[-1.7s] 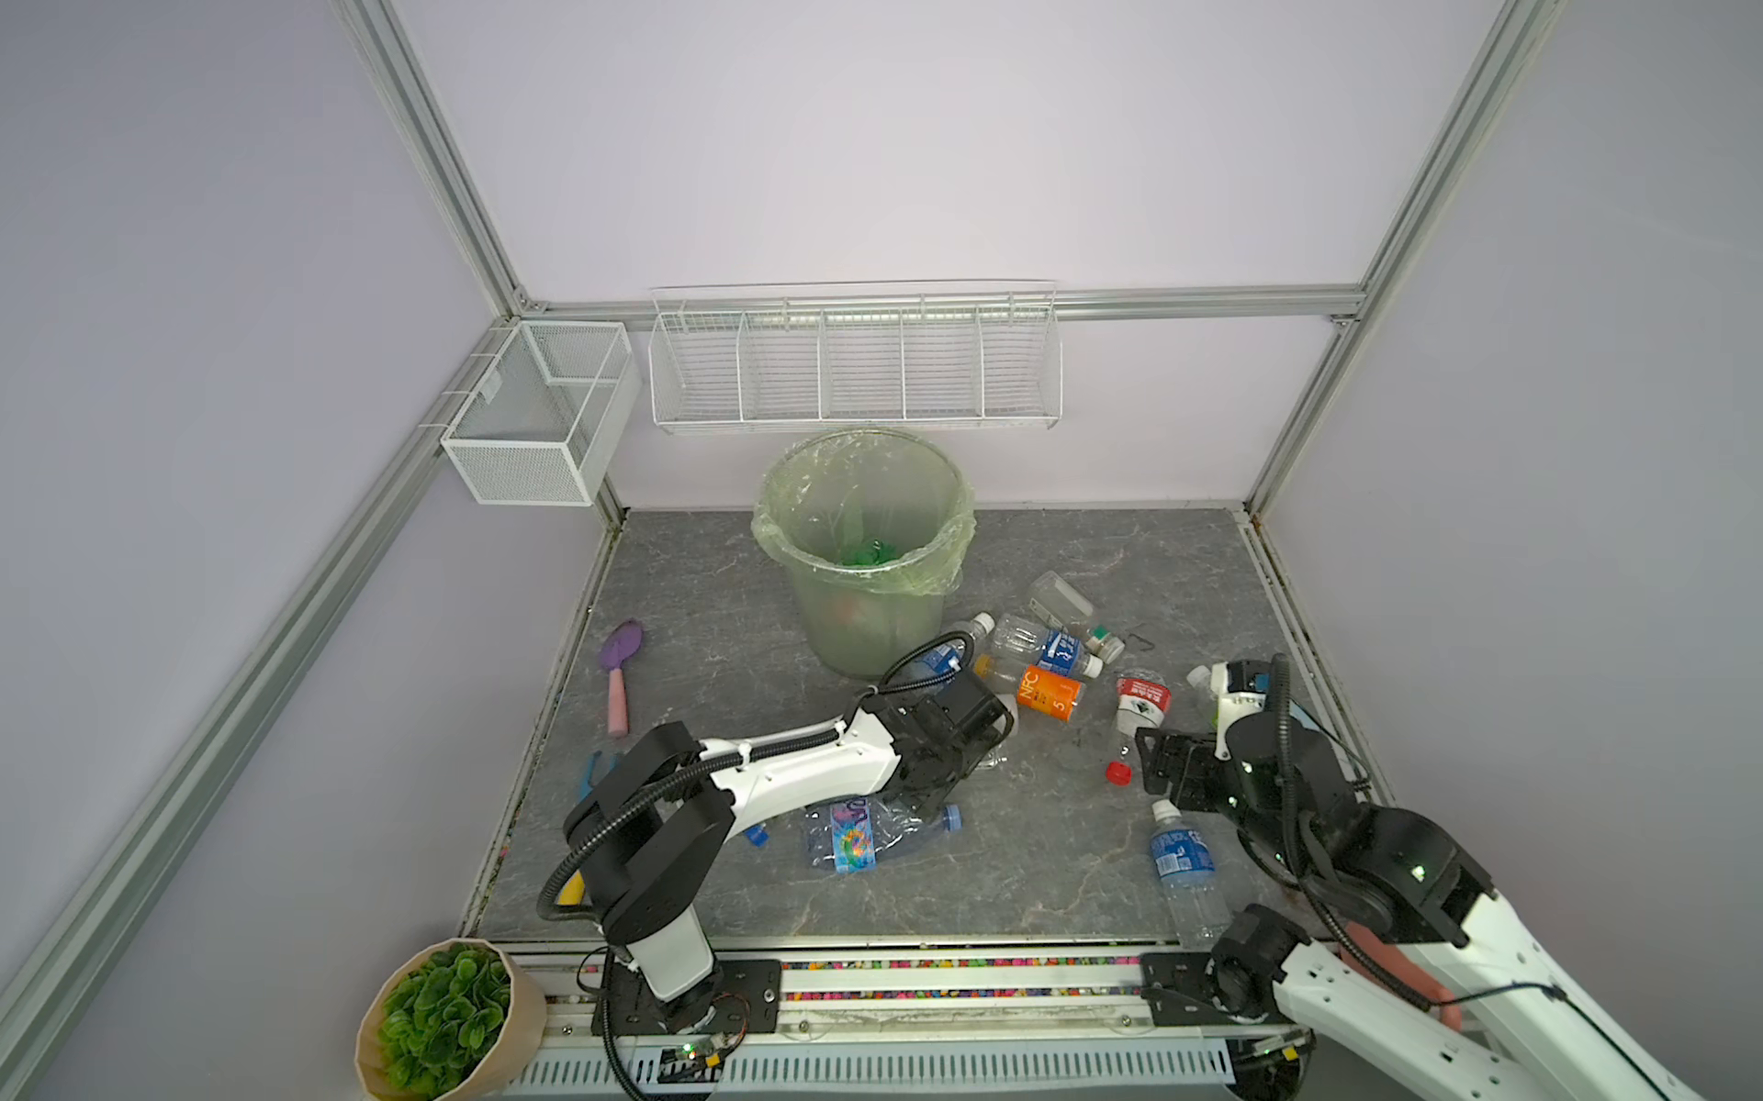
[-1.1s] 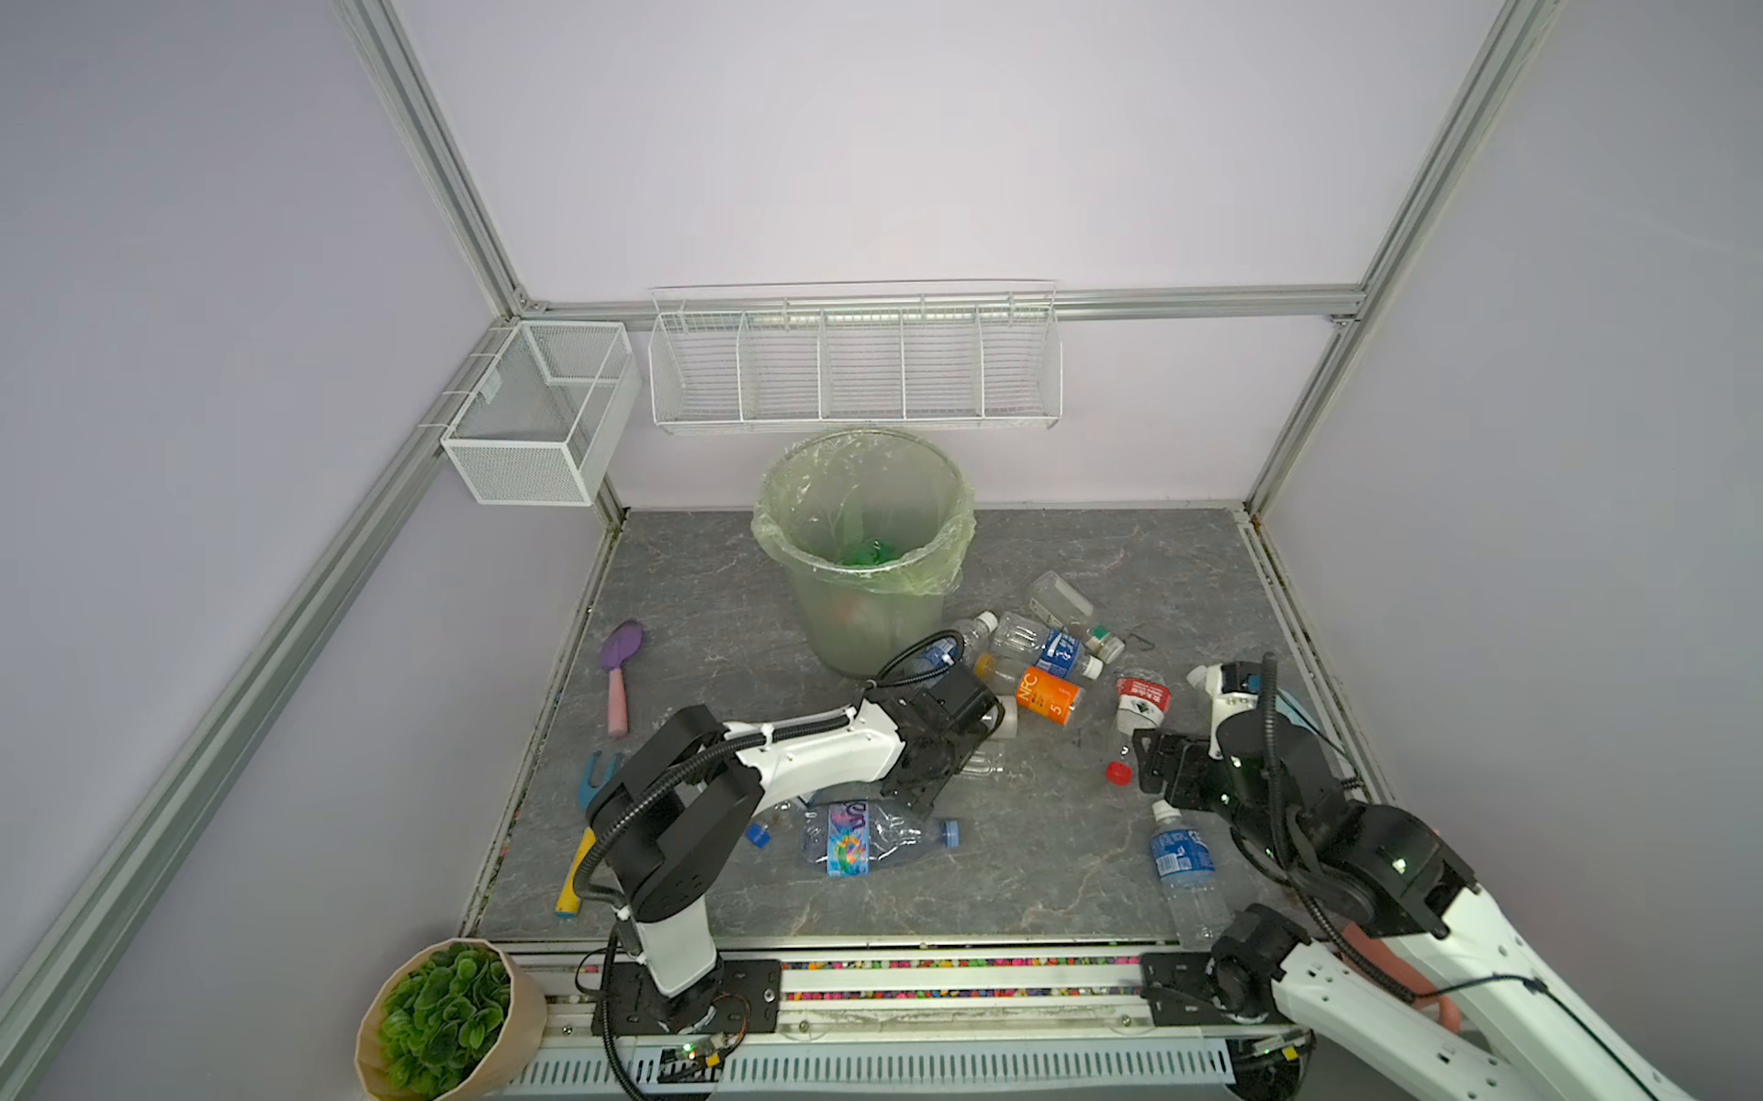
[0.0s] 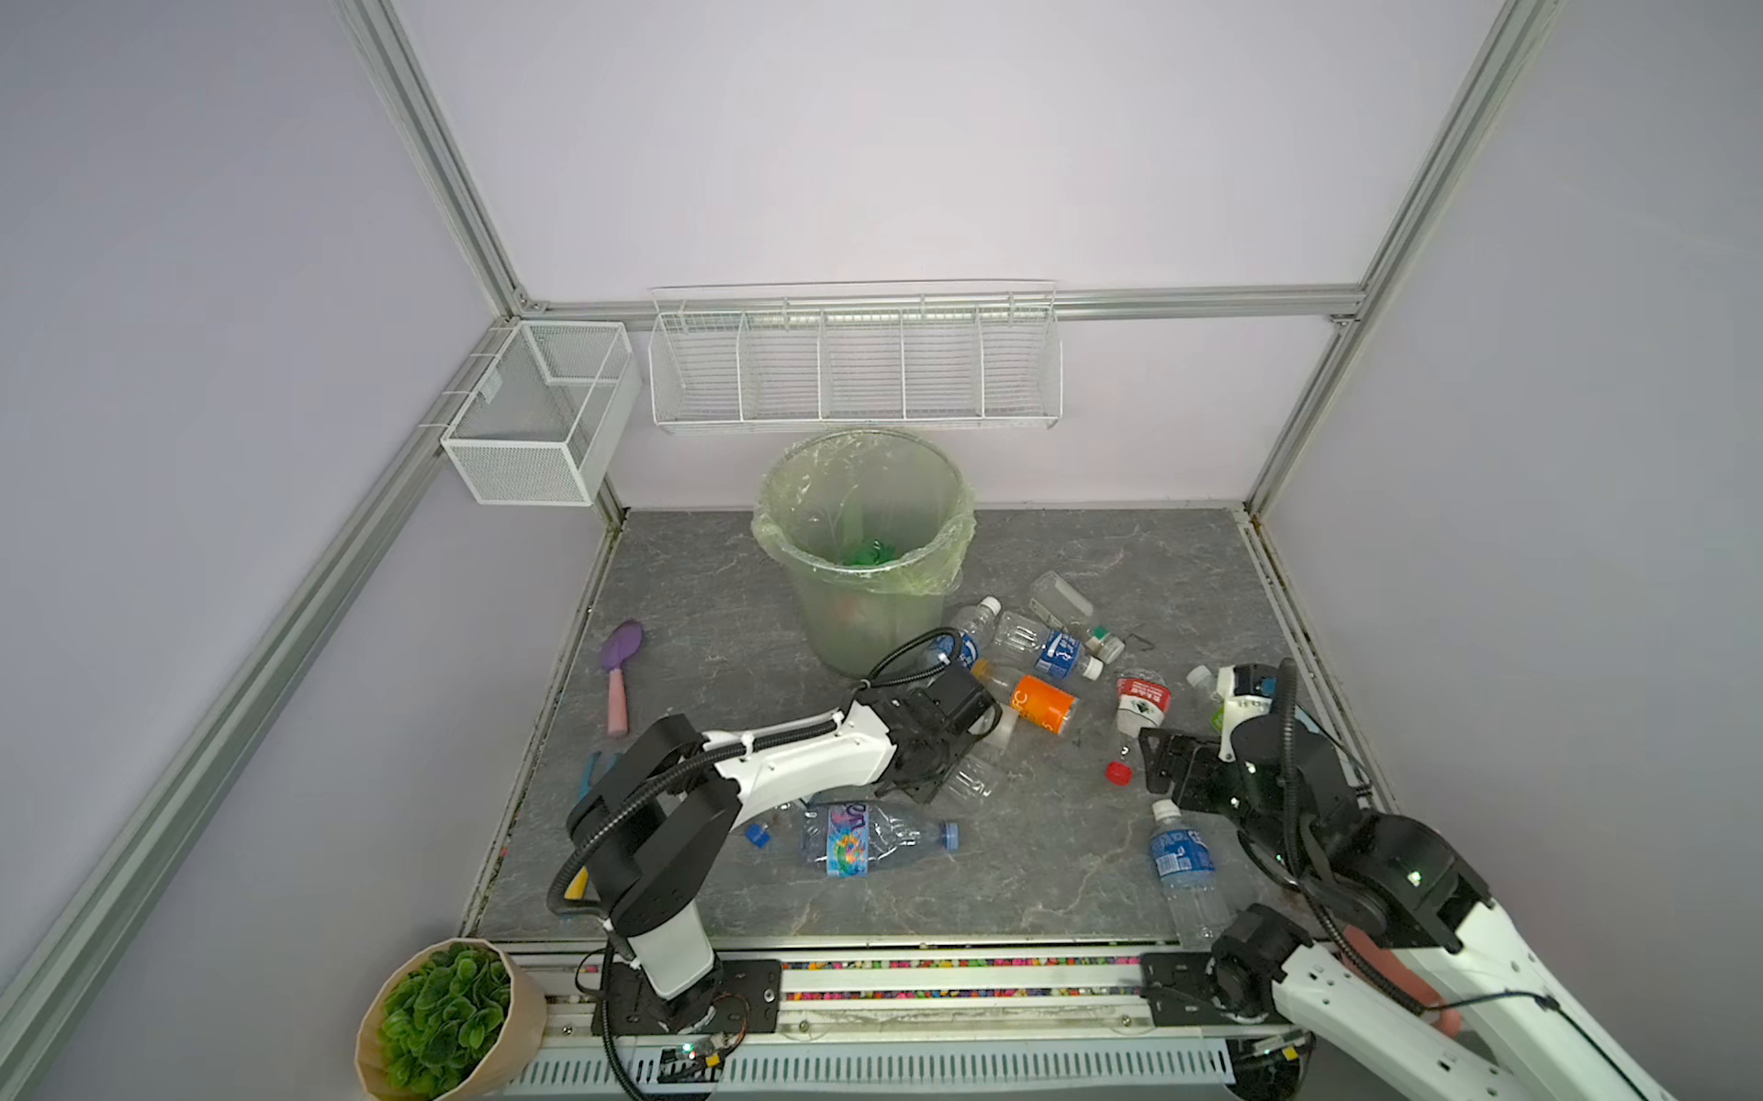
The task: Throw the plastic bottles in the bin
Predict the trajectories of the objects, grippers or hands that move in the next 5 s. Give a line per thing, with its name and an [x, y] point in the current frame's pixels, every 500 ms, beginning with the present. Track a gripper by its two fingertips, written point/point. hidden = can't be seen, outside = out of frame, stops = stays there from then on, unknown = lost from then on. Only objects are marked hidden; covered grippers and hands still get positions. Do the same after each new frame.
blue-label bottle with white cap: [923, 743] [905, 702] [887, 649] [868, 566] [849, 482] [827, 391] [815, 312] [851, 391] [857, 495] [857, 556] [857, 556]
robot's left gripper: [930, 777]/[954, 746] [911, 751]/[936, 721] [885, 684]/[917, 660] [866, 611]/[907, 599] [843, 527]/[892, 522] [801, 419]/[856, 416] [814, 339]/[865, 337] [841, 416]/[878, 414] [790, 434]/[876, 418] [770, 515]/[858, 504] [777, 634]/[850, 621]
robot's right gripper: [1143, 733]/[1208, 743] [1148, 738]/[1214, 748] [1148, 738]/[1214, 748] [1147, 738]/[1213, 749] [1140, 739]/[1205, 749] [1138, 738]/[1202, 748] [1134, 738]/[1199, 748] [1131, 738]/[1196, 748] [1134, 738]/[1199, 748] [1137, 731]/[1204, 741] [1163, 701]/[1230, 725]

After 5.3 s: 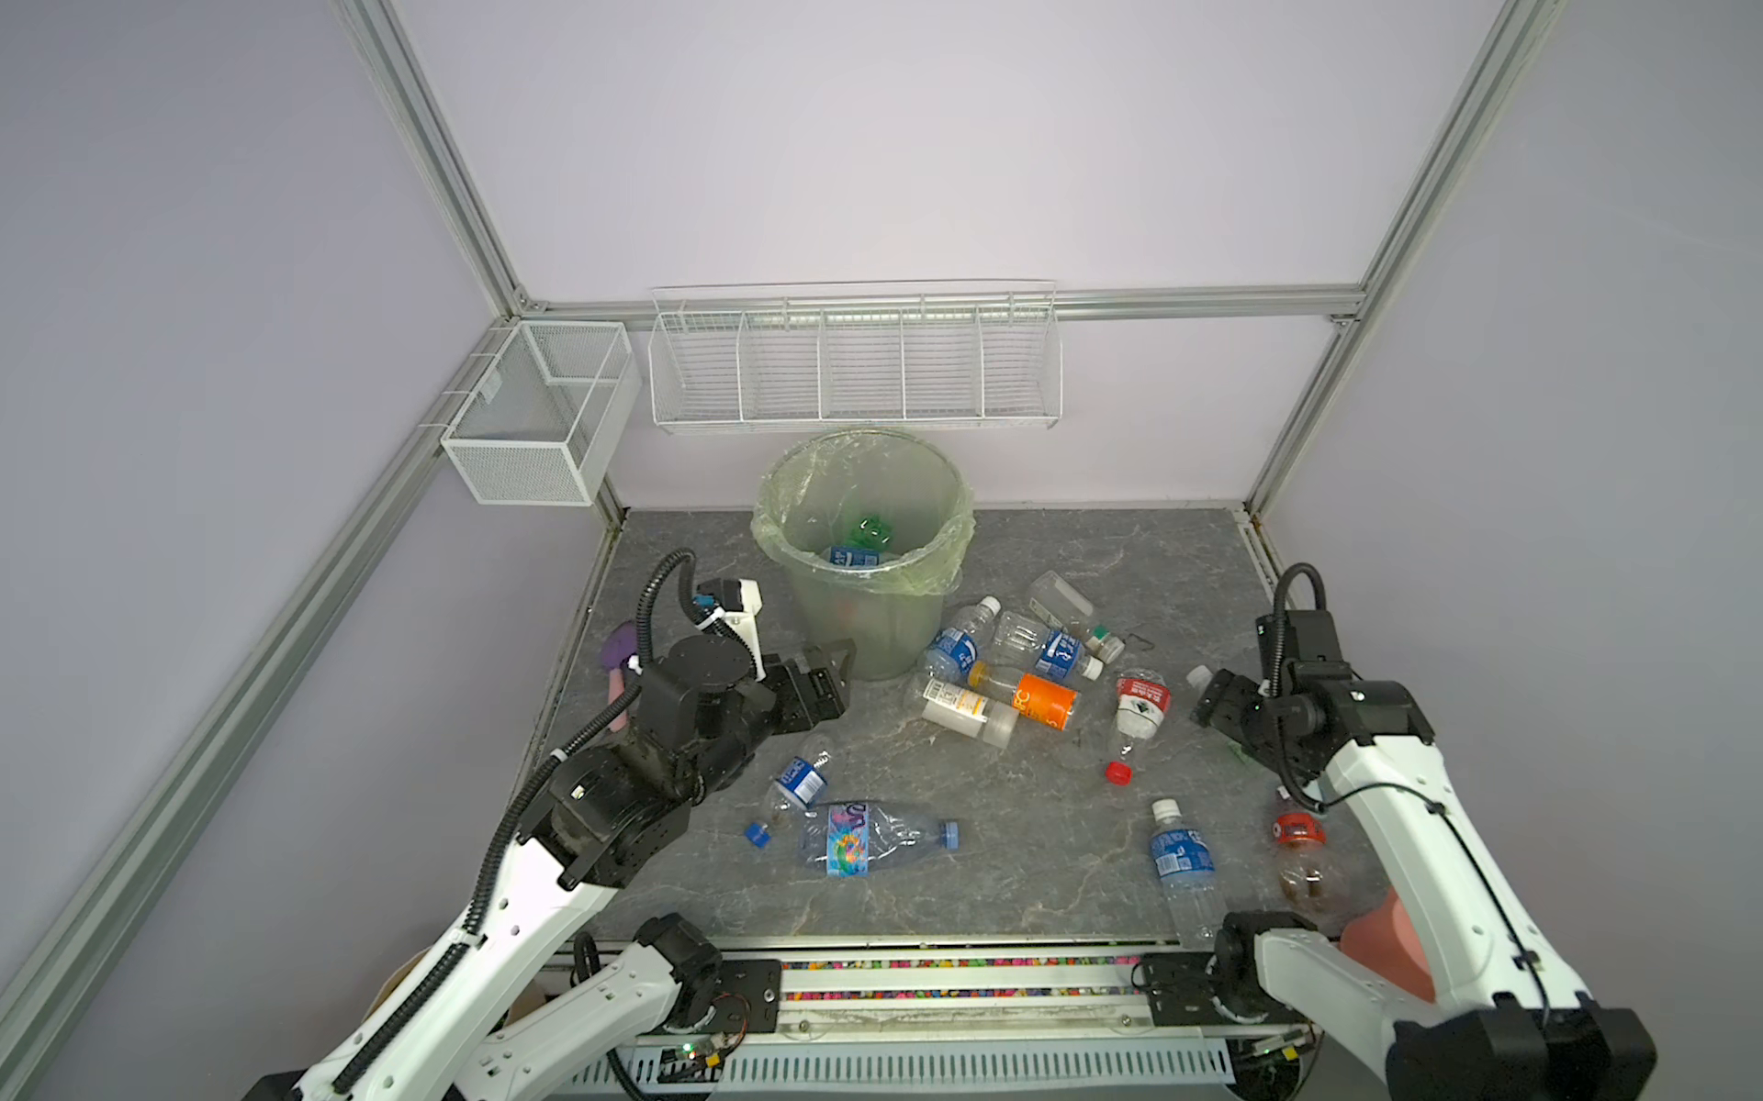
red-label bottle with white cap: [1300, 848] [1297, 848] [1291, 843] [1285, 839] [1278, 834] [1225, 802] [1218, 801] [1220, 799] [1215, 793] [1215, 788] [1240, 760]
green-label bottle: [1240, 716] [1240, 716] [1240, 716] [1240, 716] [1240, 716] [1215, 694] stops
robot's right gripper: [1207, 712]/[1271, 752] [1277, 781]/[1330, 845] [1294, 805]/[1340, 873] [1289, 812]/[1331, 879] [1268, 789]/[1309, 856] [1207, 757]/[1253, 817] [1217, 781]/[1277, 830] [1207, 778]/[1268, 820] [1190, 780]/[1253, 825] [1186, 786]/[1232, 822] [1203, 766]/[1248, 803]

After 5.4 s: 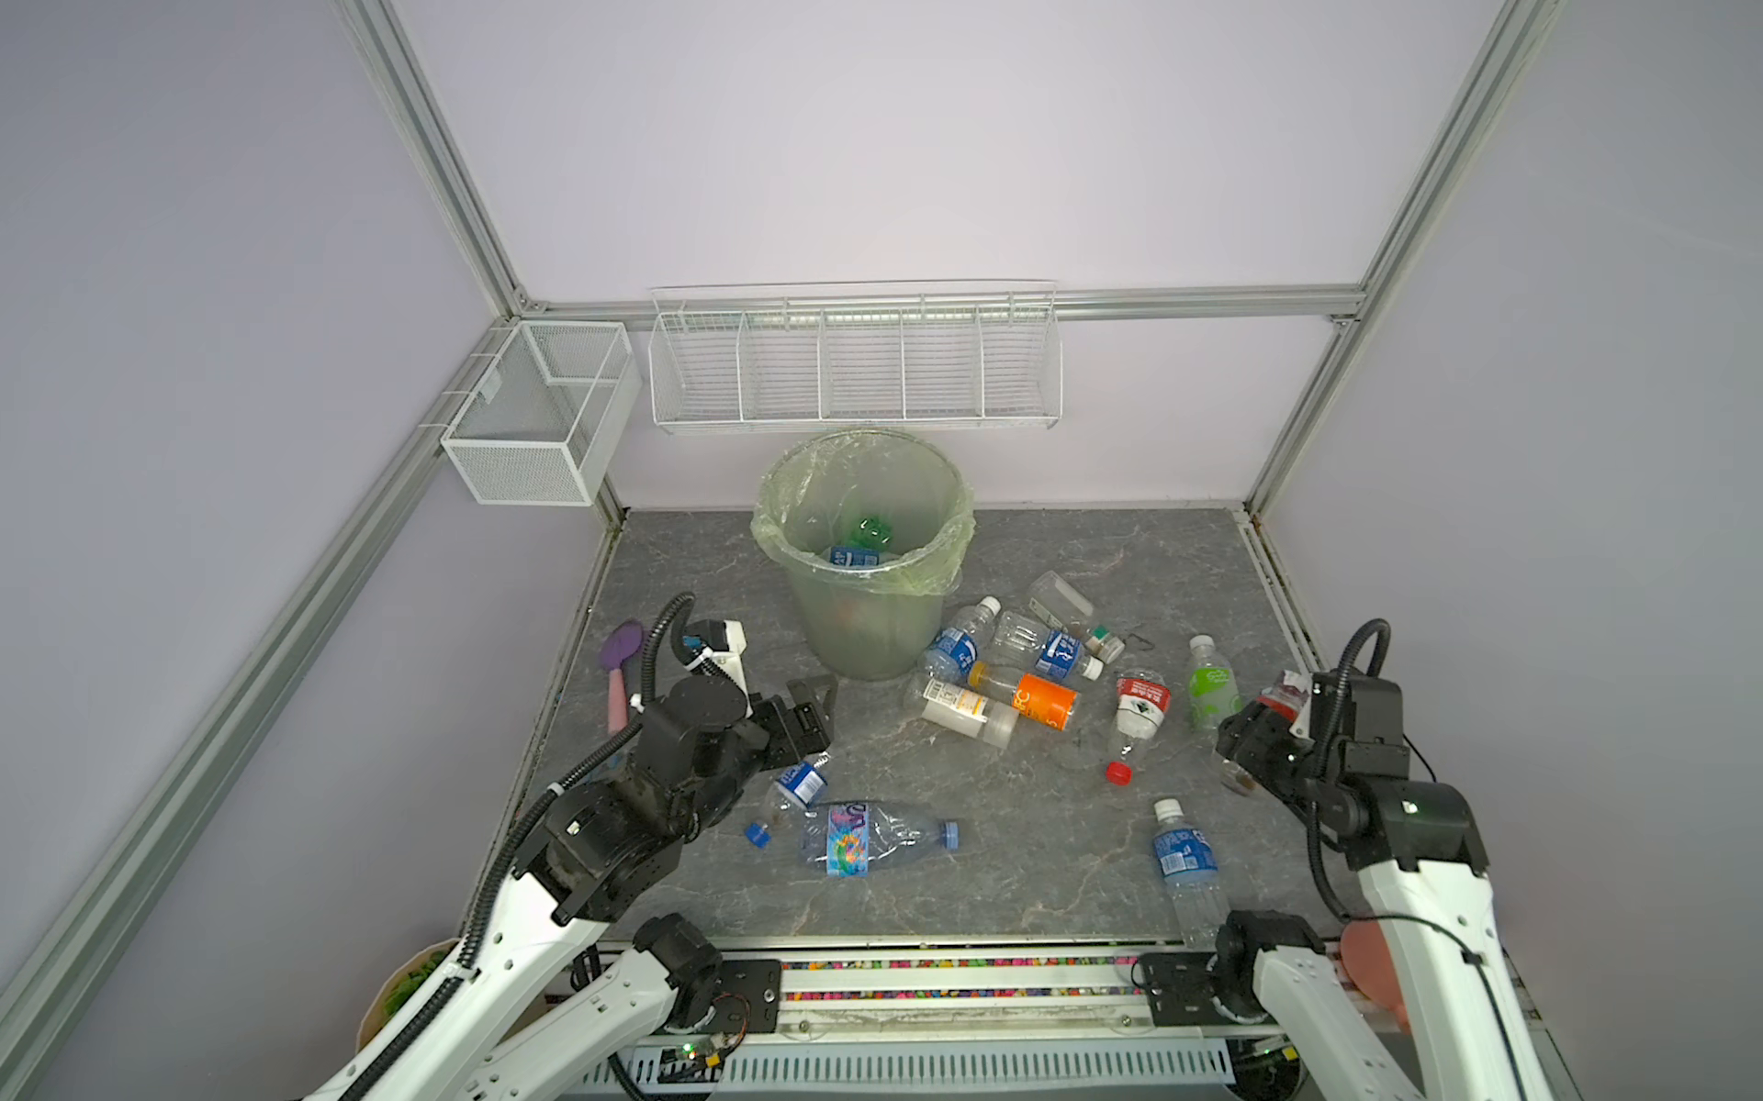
red-label bottle with white cap: [1264, 732] [1206, 651] [1147, 570] [1020, 502] [924, 461] [884, 461] [853, 510] [835, 539] stops
robot's left gripper: [762, 700]/[832, 683] [757, 721]/[826, 702] [753, 734]/[821, 715] [745, 751]/[811, 731] [741, 756]/[807, 737] [740, 759]/[805, 739] [747, 747]/[812, 728] [801, 750]/[869, 743] [937, 747]/[1011, 755] [1060, 773]/[1136, 786] [1132, 814]/[1211, 831]
robot's right gripper: [1225, 725]/[1272, 761] [1218, 644]/[1265, 670] [1120, 578]/[1170, 580] [963, 518]/[1019, 501] [887, 471]/[945, 452] [872, 483]/[934, 469] [906, 460]/[976, 443] [993, 541]/[1065, 522] [1140, 574]/[1222, 579] [1260, 654]/[1343, 685] [1285, 672]/[1369, 710]

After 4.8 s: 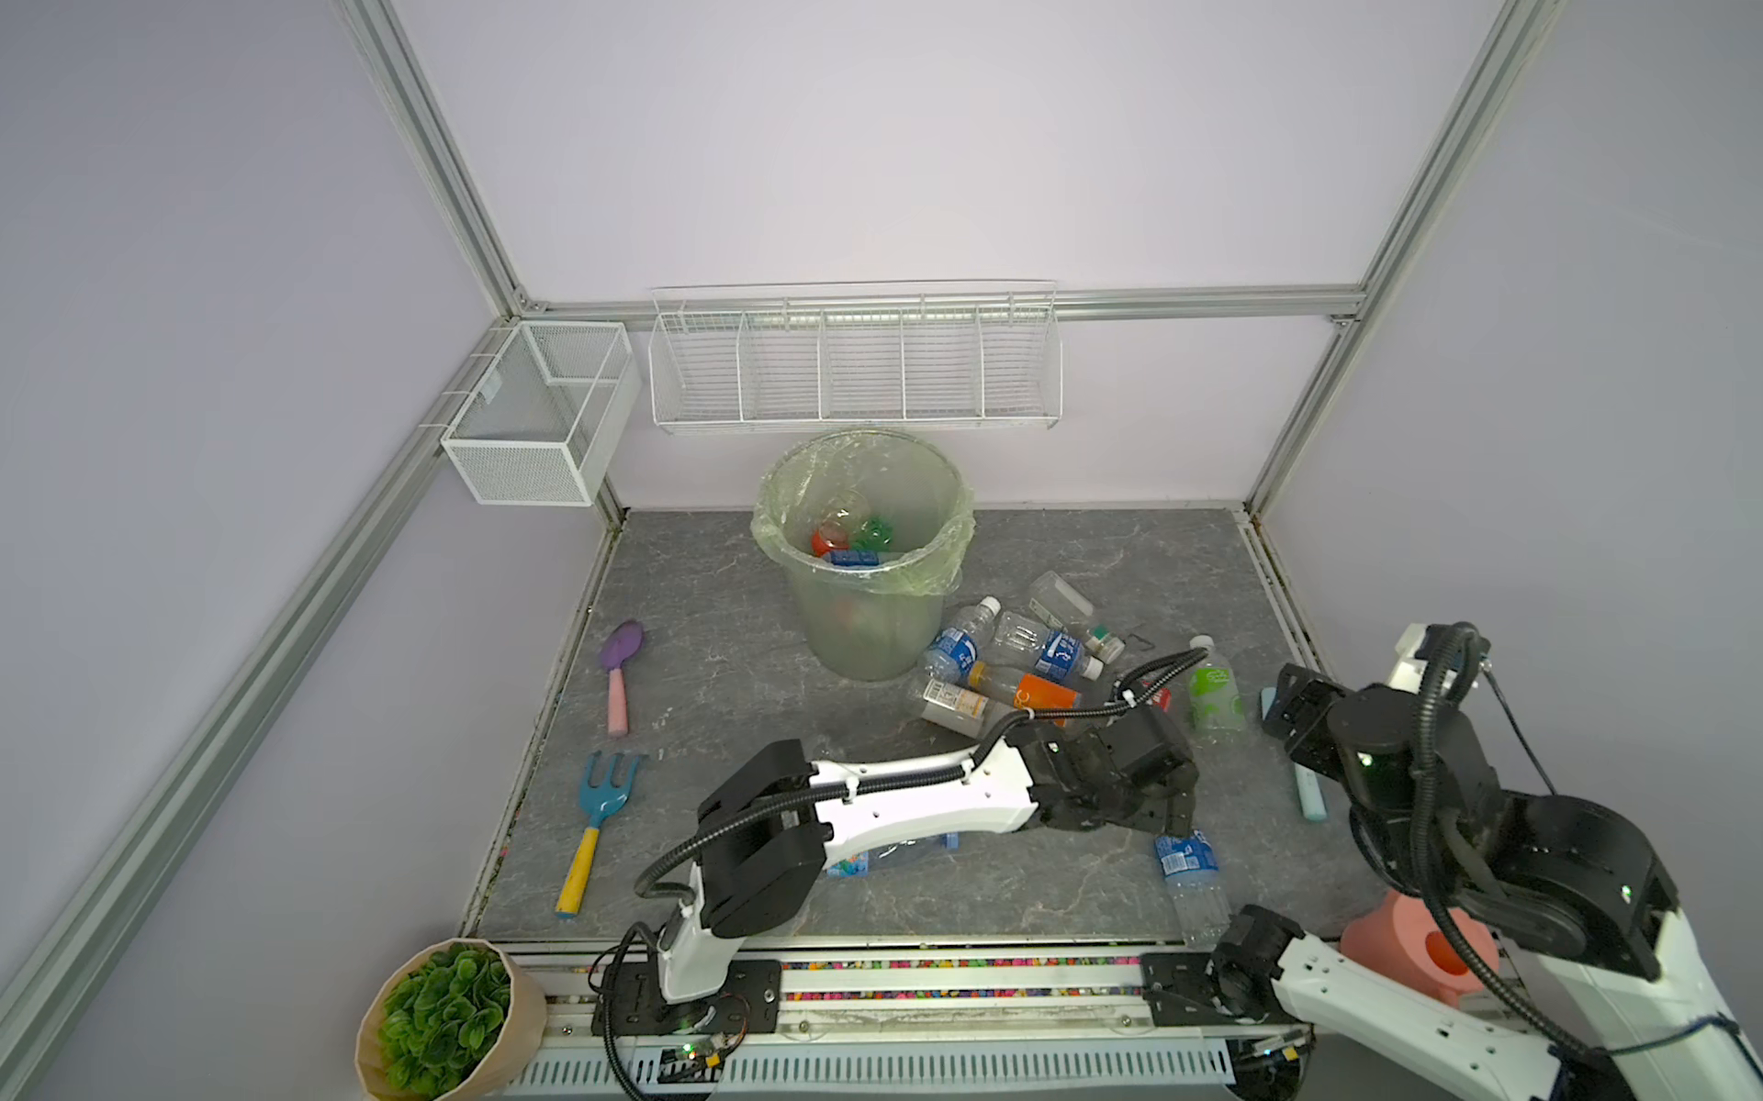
blue-label bottle with white cap: [1190, 870] [1190, 870] [1190, 870] [1185, 870] [1164, 857] [1144, 844] [1119, 820] [1085, 779] [1025, 716] [962, 649] [905, 581]
robot's left gripper: [1117, 794]/[1195, 809] [1141, 829]/[1219, 847] [1145, 849]/[1221, 867] [1148, 857]/[1220, 874] [1157, 858]/[1214, 870] [1134, 847]/[1186, 859] [1095, 816]/[1143, 826] [1062, 752]/[1110, 761] [1014, 692]/[1064, 699] [946, 621]/[997, 626] [889, 567]/[943, 570]
robot's right gripper: [1287, 668]/[1370, 705] [1295, 681]/[1377, 720] [1288, 685]/[1369, 724] [1269, 694]/[1348, 731] [1271, 698]/[1349, 735] [1270, 698]/[1348, 735] [1266, 697]/[1344, 733] [1256, 700]/[1334, 735] [1233, 708]/[1310, 740] [1202, 726]/[1276, 753] [1131, 757]/[1200, 774]

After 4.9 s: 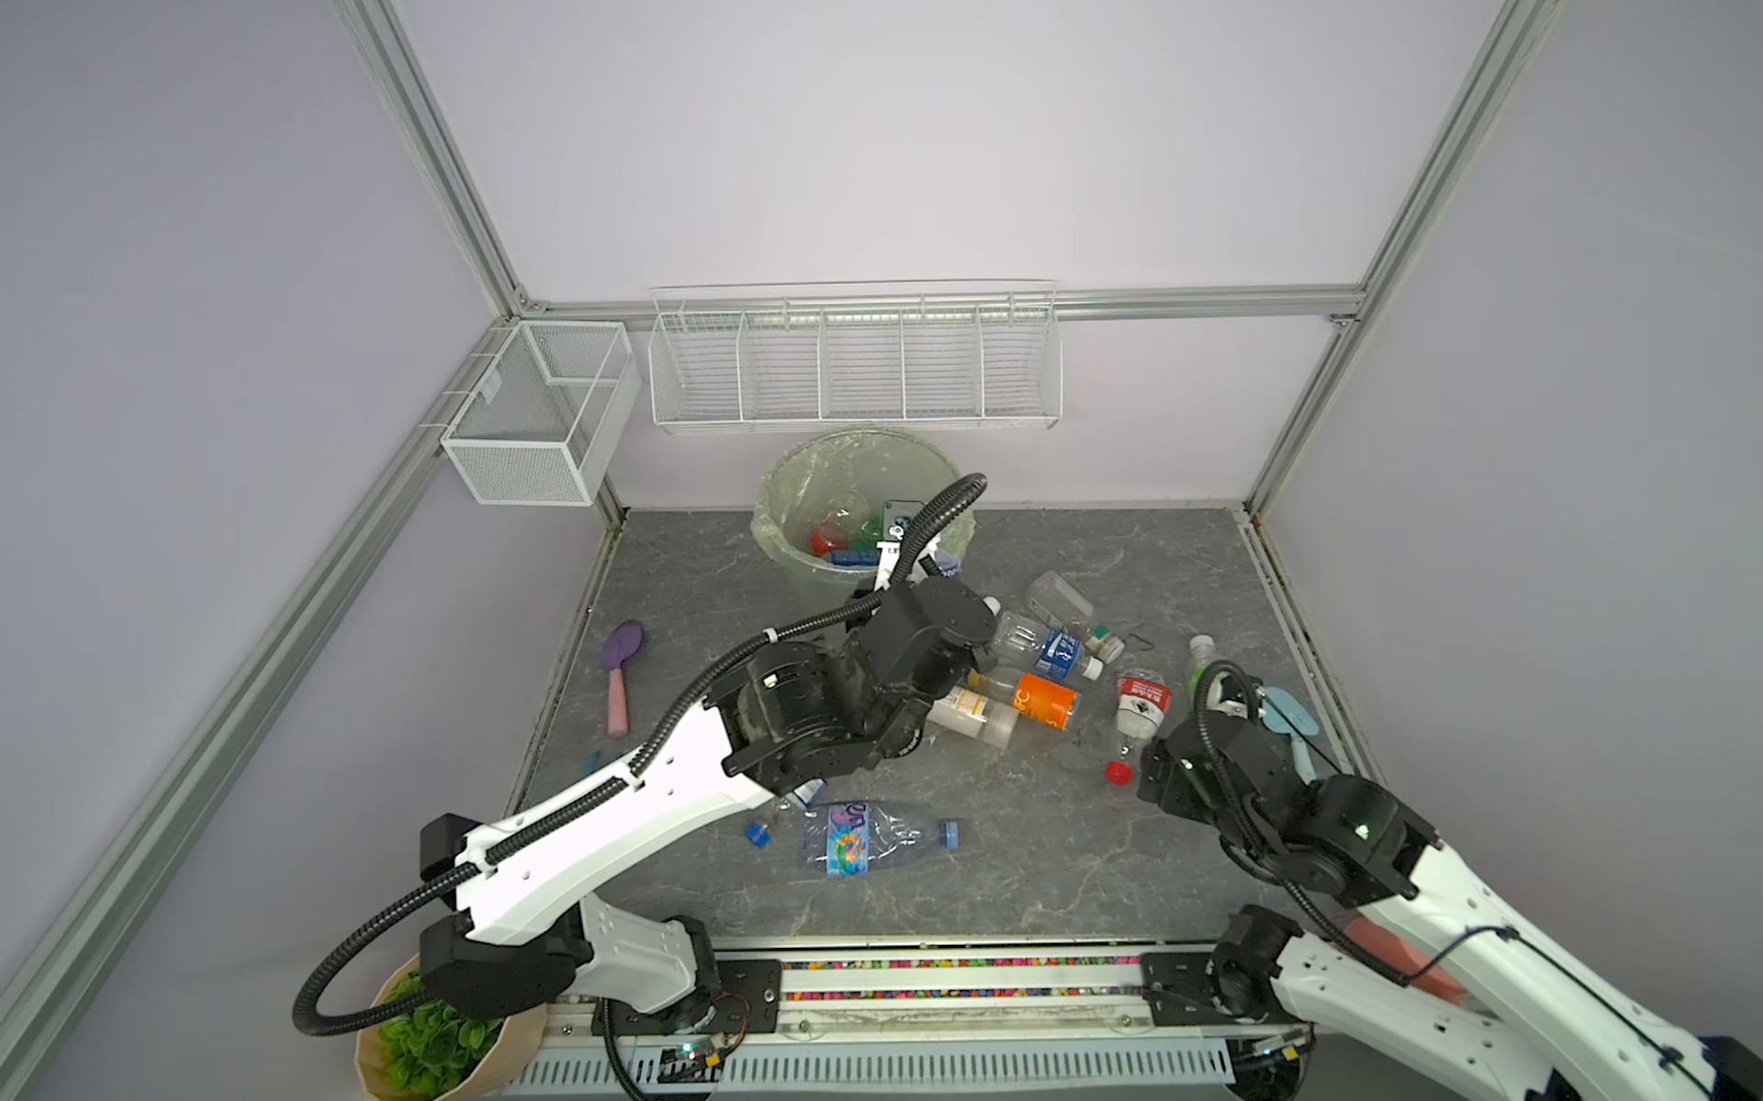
blue-label bottle with white cap: [912, 589] [879, 550] [851, 471] [856, 439] [885, 521] [902, 532] stops
robot's left gripper: [900, 577]/[953, 581] [847, 527]/[902, 527] [810, 450]/[870, 447] [821, 398]/[876, 395] [831, 439]/[910, 439] [779, 424]/[876, 417] [761, 510]/[859, 508] [728, 628]/[818, 616] [722, 719]/[800, 696] [737, 755]/[807, 726] [737, 789]/[795, 747]
robot's right gripper: [1144, 753]/[1215, 772] [1101, 765]/[1168, 778] [1095, 767]/[1160, 779] [1097, 766]/[1162, 778] [1108, 769]/[1173, 782] [1108, 772]/[1172, 785] [1102, 778]/[1166, 787] [1048, 793]/[1106, 785] [987, 801]/[1040, 765] [934, 846]/[965, 781] [897, 873]/[911, 799]

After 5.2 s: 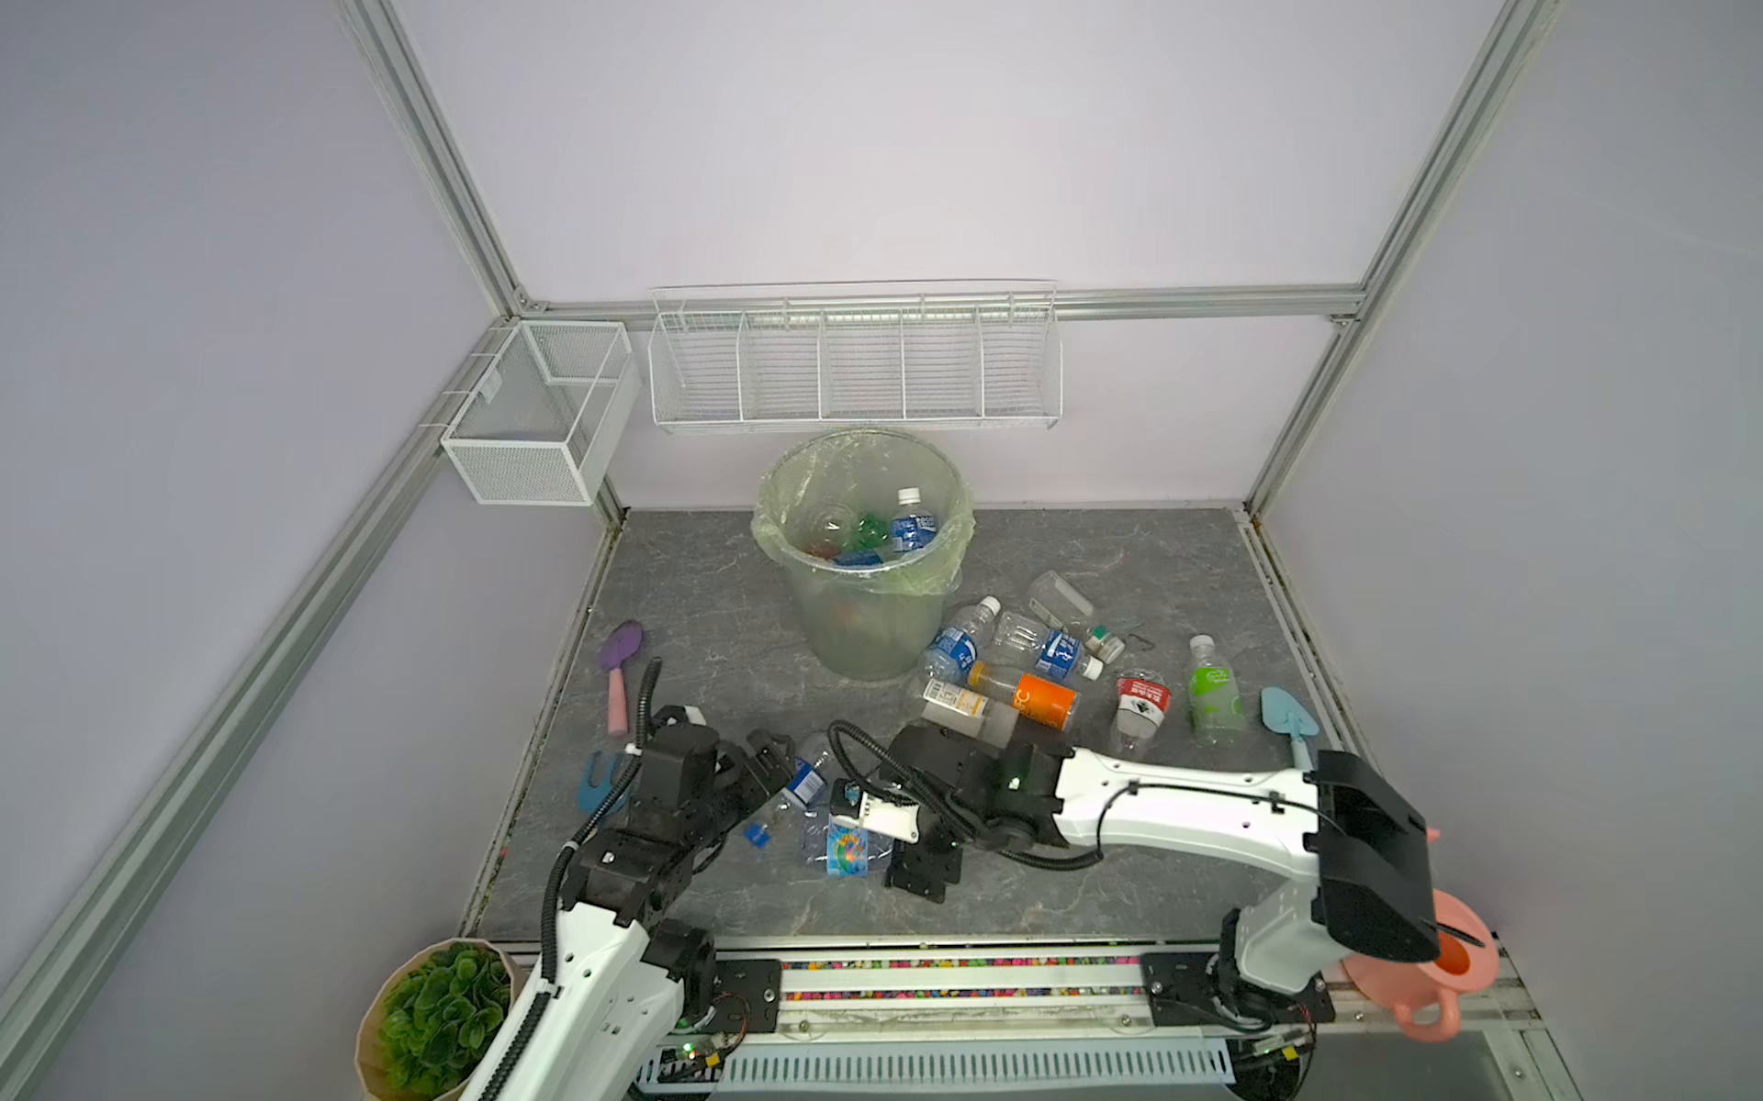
colorful-label bottle with blue cap: [879, 837] [877, 837] [876, 832] [879, 828] [887, 815] [901, 787] [924, 739] [951, 693] [956, 641] [948, 581] [904, 504]
robot's right gripper: [886, 885]/[897, 813] [867, 882]/[877, 812] [872, 865]/[885, 798] [877, 849]/[887, 804] [886, 842]/[894, 809] [890, 816]/[900, 785] [910, 765]/[924, 736] [950, 712]/[966, 686] [955, 684]/[970, 660] [933, 614]/[949, 591] [891, 527]/[908, 506]

